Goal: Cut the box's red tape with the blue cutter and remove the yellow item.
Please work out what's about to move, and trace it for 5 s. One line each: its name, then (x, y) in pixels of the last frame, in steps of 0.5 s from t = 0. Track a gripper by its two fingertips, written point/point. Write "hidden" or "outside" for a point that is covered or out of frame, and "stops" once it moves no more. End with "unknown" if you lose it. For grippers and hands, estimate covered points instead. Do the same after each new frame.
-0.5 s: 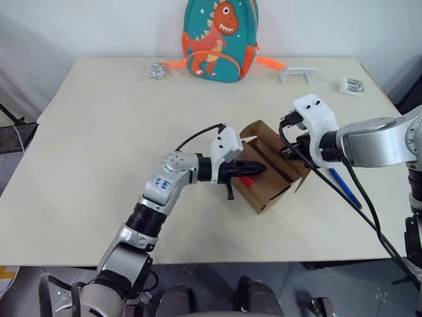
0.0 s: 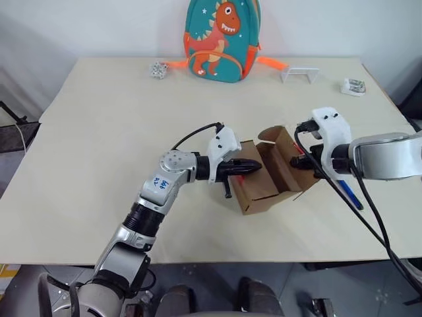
brown cardboard box: (272, 170) (269, 167) (267, 164) (265, 162) (264, 168) (263, 173) (267, 173) (274, 170) (275, 170) stops
left gripper: (260, 164)/(262, 166) (251, 165)/(252, 168) (241, 167)/(242, 170) (231, 169)/(233, 172) (224, 180)/(226, 183) (216, 191)/(218, 193) (214, 188)/(216, 190) (195, 172)/(197, 174) (140, 169)/(146, 187) (142, 173)/(149, 200) (194, 172)/(202, 197)
right gripper: (291, 160)/(289, 164) (289, 156)/(287, 159) (286, 151)/(284, 154) (282, 147)/(280, 149) (286, 154)/(284, 157) (291, 162)/(289, 165) (286, 165)/(283, 167) (324, 131)/(302, 139) (325, 148)/(309, 177) (319, 168)/(310, 210) (322, 165)/(312, 210)

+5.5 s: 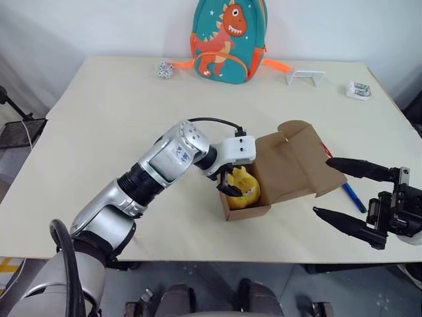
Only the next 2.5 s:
brown cardboard box: (280, 171) (281, 170) (263, 184) (270, 184) stops
yellow plush toy: (241, 188) (252, 188) (253, 158) (139, 166) (125, 184) (119, 191)
left gripper: (235, 172)/(243, 195) (247, 177)/(252, 188) (248, 149)/(253, 155) (133, 163)/(136, 166) (109, 177)/(124, 189) (59, 192)/(79, 217)
right gripper: (326, 161)/(313, 208) (329, 163)/(315, 207) (329, 160)/(315, 202) (283, 168)/(277, 215) (267, 178)/(264, 224) (293, 172)/(288, 213)

